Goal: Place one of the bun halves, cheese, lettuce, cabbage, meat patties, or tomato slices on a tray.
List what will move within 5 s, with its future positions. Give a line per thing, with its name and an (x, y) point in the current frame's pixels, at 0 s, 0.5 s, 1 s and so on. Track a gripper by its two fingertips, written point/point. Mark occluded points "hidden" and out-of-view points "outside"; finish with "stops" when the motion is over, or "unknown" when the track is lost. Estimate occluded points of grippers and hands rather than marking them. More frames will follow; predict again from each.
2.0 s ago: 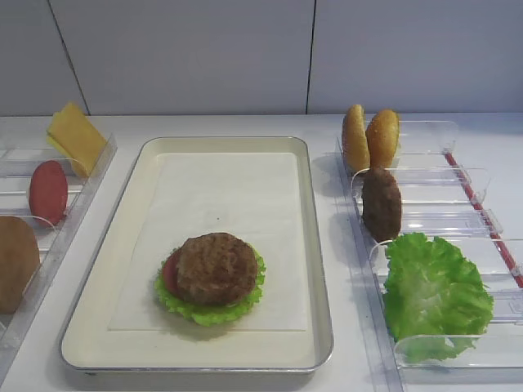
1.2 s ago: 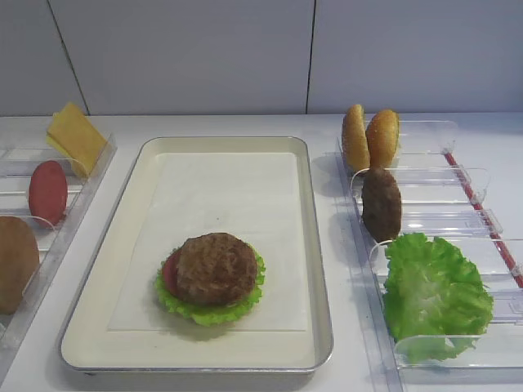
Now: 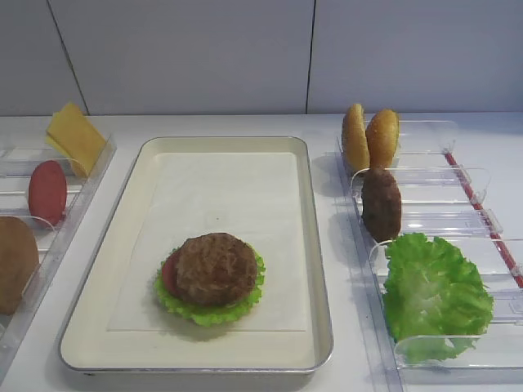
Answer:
orange-yellow cheese slice: (78, 139) (78, 139) (78, 139) (77, 140) (77, 140) (77, 140) (77, 142) (78, 142) (81, 138) (77, 112) (73, 85)
robot's left gripper: outside outside/(33, 60) (30, 66)/(59, 64) (54, 100)/(78, 99) (59, 114)/(82, 113) (66, 113)/(86, 112) (70, 124)/(90, 122) (71, 124)/(91, 123) (78, 124)/(84, 123) (81, 124)/(81, 124) (65, 88)/(65, 88)

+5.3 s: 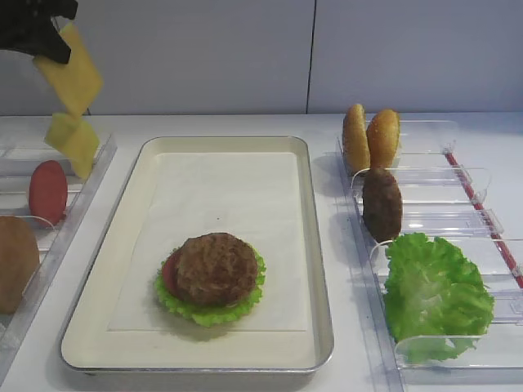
orange-yellow cheese slice: (70, 70) (90, 85) (109, 99) (134, 132) (162, 175) (190, 219) (210, 231) (214, 227) (221, 218) (225, 238) (223, 239)
robot's left gripper: (63, 56)/(63, 56) (84, 46)/(84, 46) (90, 66)/(90, 66) (126, 129)/(126, 129) (183, 182)/(183, 182) (188, 201)/(188, 201) (199, 224)/(199, 224) (203, 211)/(203, 211) (213, 204)/(213, 204) (218, 225)/(218, 225) (217, 225)/(217, 225)

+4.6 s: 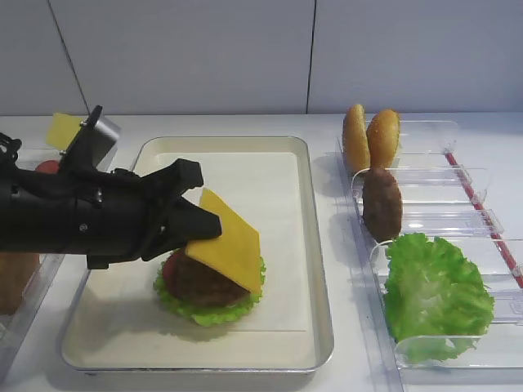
orange-yellow cheese slice: (226, 242) (223, 239) (221, 244) (220, 252) (219, 258) (218, 265) stops
robot's left gripper: (218, 227)/(218, 227) (217, 223)/(217, 223) (213, 236)/(213, 236) (209, 239)/(209, 239) (187, 242)/(201, 233) (162, 240)/(189, 224) (149, 203)/(175, 201) (106, 172)/(132, 184) (28, 134)/(66, 138) outside outside

